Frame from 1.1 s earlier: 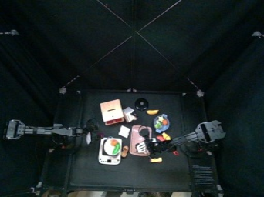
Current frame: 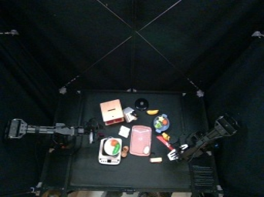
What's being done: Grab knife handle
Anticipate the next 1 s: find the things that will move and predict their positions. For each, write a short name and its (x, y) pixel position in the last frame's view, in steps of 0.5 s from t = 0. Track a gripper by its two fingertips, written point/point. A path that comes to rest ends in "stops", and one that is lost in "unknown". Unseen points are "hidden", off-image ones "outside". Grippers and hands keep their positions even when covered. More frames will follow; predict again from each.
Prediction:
robot's left gripper: (106, 128)/(107, 137) (113, 128)/(113, 137) (119, 128)/(119, 137)

